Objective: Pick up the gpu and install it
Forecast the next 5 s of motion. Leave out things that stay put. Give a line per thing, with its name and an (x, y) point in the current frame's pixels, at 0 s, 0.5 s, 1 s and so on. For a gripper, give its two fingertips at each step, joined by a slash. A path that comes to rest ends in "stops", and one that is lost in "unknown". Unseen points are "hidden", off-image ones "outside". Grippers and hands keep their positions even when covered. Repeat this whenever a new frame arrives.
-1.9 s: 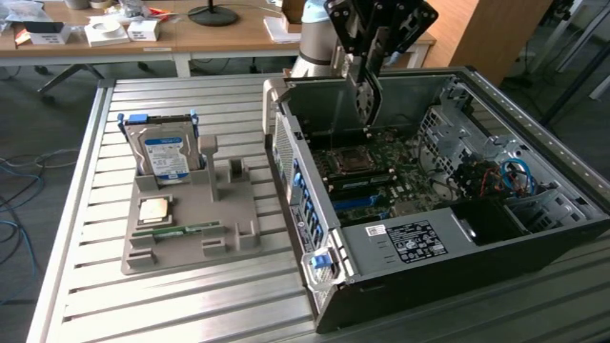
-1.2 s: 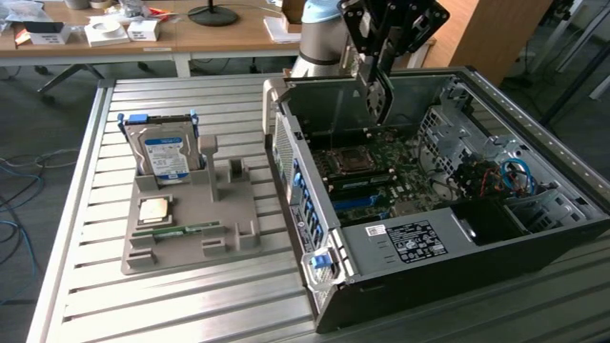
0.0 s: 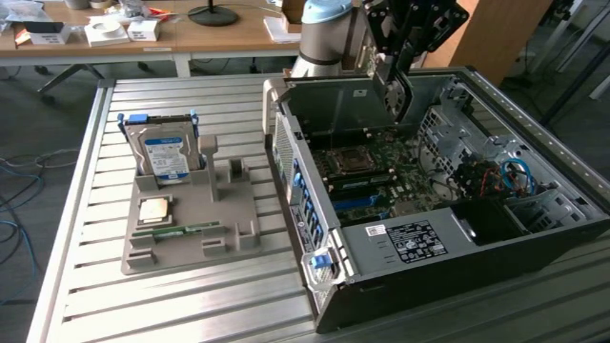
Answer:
graphics card: (389, 81) (396, 80) (402, 80) (407, 80) (410, 79) (413, 79) (417, 78) (422, 77) (425, 77) stops
gripper: (398, 76)/(387, 77) (405, 76)/(395, 76) (412, 75)/(402, 76) (416, 75)/(405, 75) (417, 75)/(407, 75) (422, 75)/(412, 75) (426, 75)/(416, 75) (433, 75)/(423, 75) (439, 75)/(429, 75) stops

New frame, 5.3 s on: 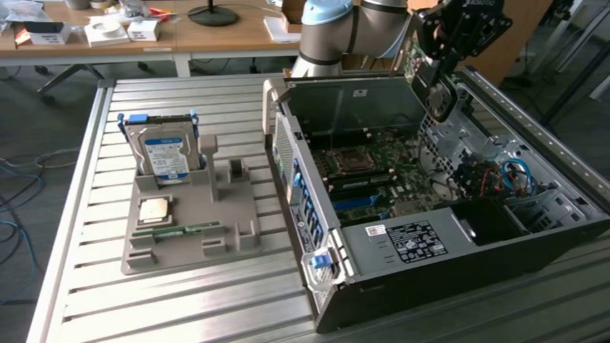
graphics card: (428, 79) (426, 84) (423, 88) (421, 92) (419, 95) (418, 96) (417, 98) stops
gripper: (440, 78)/(430, 79) (438, 84)/(428, 84) (435, 89)/(426, 89) (434, 93)/(424, 93) (432, 96)/(423, 97) (432, 97)/(422, 98) (431, 99)/(421, 100) stops

